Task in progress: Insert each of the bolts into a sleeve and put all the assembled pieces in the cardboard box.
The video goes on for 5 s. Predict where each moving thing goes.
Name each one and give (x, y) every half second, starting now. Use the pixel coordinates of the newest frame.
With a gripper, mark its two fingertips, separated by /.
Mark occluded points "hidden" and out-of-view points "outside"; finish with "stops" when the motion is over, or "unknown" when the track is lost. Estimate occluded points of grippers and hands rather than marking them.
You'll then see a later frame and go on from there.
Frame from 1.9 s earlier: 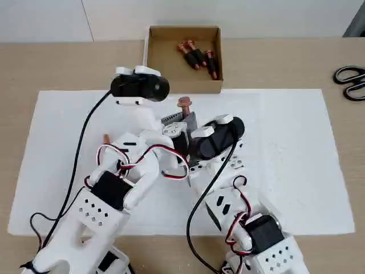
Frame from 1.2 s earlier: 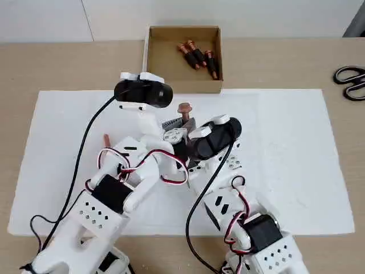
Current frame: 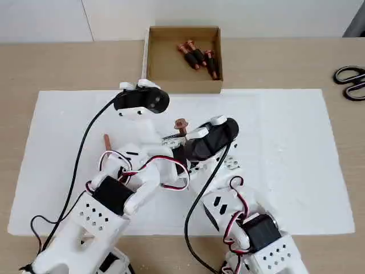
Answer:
copper bolt: (185, 139) (186, 140) (190, 147) (191, 153) (192, 153) (192, 153) hidden (240, 107) hidden hidden hidden
left gripper: (180, 134)/(190, 133) (180, 135)/(191, 136) (172, 136)/(190, 140) (170, 144)/(189, 147) (158, 135)/(181, 137) (120, 128)/(143, 126) (58, 137)/(77, 136) (60, 138)/(79, 138) (63, 142)/(82, 142) stops
right gripper: (182, 150)/(194, 144) (182, 150)/(194, 144) (184, 149)/(195, 143) (184, 149)/(196, 143) (185, 148)/(196, 143) (198, 147)/(210, 143) (231, 144)/(244, 142) (233, 103)/(245, 102) (194, 57)/(206, 54) (181, 59)/(193, 56) (175, 61)/(194, 56)

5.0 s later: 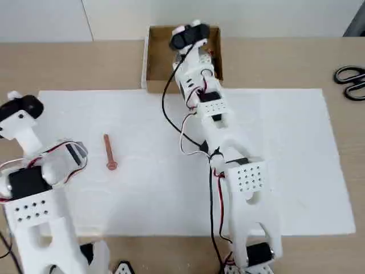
left gripper: (64, 142)/(83, 143) (55, 130)/(74, 127) (37, 126)/(61, 116) (23, 147)/(51, 129) (24, 191)/(55, 174) (41, 164)/(67, 150) (47, 162)/(72, 148) stops
right gripper: (175, 61)/(194, 56) (183, 42)/(205, 37) (207, 28)/(235, 21) (232, 67)/(269, 59) (242, 107)/(290, 105) (242, 146)/(281, 140) (248, 143)/(276, 143) (231, 139)/(256, 139) (210, 136)/(234, 133) (200, 141)/(223, 135) (203, 143)/(224, 138)

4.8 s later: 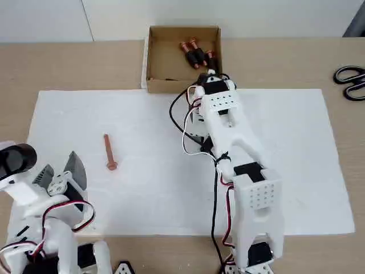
copper bolt: (109, 152) (107, 153) (106, 153) (106, 153) (106, 153) (106, 153) (106, 153) (106, 153) (104, 153) (102, 153) (101, 153)
black sleeve: (208, 144) (214, 141) (221, 138) (225, 140) (224, 143) (224, 140) (230, 133) (237, 129) stops
left gripper: (48, 164)/(74, 151) (48, 164)/(74, 151) (48, 164)/(74, 151) (48, 164)/(74, 151) (48, 164)/(74, 151) (48, 163)/(74, 150) (53, 152)/(78, 141) (78, 142)/(100, 139) (93, 159)/(112, 157) (92, 163)/(108, 161) (94, 161)/(107, 159)
right gripper: (200, 144)/(222, 139) (207, 141)/(227, 137) (214, 139)/(232, 137) (217, 141)/(233, 139) (217, 144)/(231, 142) (218, 141)/(231, 139) (223, 133)/(236, 131) (231, 128)/(243, 127) stops

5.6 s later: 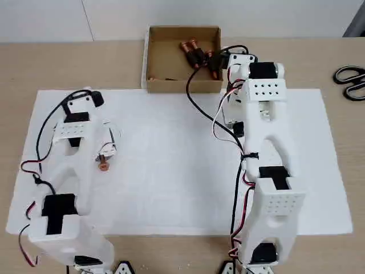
copper bolt: (102, 153) (106, 134) (109, 129) (126, 132) (140, 135) (141, 138) stops
left gripper: (97, 160)/(107, 159) (100, 140)/(111, 140) (102, 132)/(109, 139) (116, 132)/(120, 140) (129, 132)/(130, 141) (129, 125)/(134, 137) (128, 110)/(140, 117) (108, 90)/(127, 80) (116, 122)/(124, 102) (121, 137)/(127, 121) (128, 145)/(132, 131)

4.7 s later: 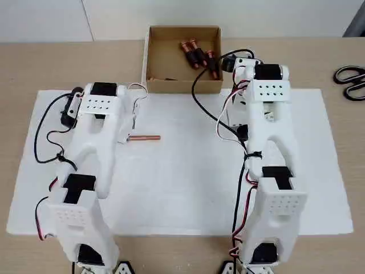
copper bolt: (141, 138) (141, 138) (140, 142) (135, 141) (128, 139) (124, 149) (125, 147) (125, 142) (128, 151) (127, 151) (123, 149)
left gripper: (123, 143)/(128, 129) (131, 147)/(134, 132) (131, 146)/(134, 137) (128, 142)/(133, 136) (123, 136)/(132, 135) (119, 148)/(129, 149) (120, 144)/(129, 146) (123, 136)/(131, 139) (125, 144)/(135, 147) (125, 140)/(136, 143) (119, 141)/(131, 144)

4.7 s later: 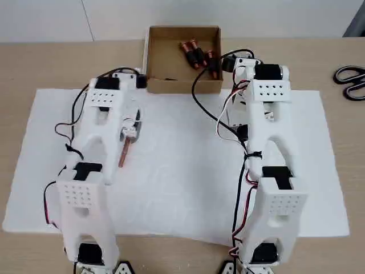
copper bolt: (125, 150) (122, 149) (121, 135) (110, 118) (115, 112) (125, 110) (137, 104) (155, 109) (172, 119) (178, 120) (179, 121)
left gripper: (121, 140)/(132, 143) (118, 141)/(129, 144) (119, 127)/(129, 129) (106, 105)/(116, 106) (109, 97)/(120, 97) (118, 93)/(129, 92) (127, 88)/(139, 86) (146, 93)/(159, 92) (163, 102)/(176, 101) (169, 102)/(183, 101) (169, 104)/(183, 103)
right gripper: (237, 132)/(249, 131) (237, 132)/(249, 131) (237, 132)/(249, 131) (250, 99)/(264, 98) (233, 106)/(247, 104) (208, 126)/(220, 121) (194, 143)/(206, 137) (182, 153)/(193, 147) (176, 154)/(186, 148) (179, 155)/(190, 149) (182, 155)/(194, 149)

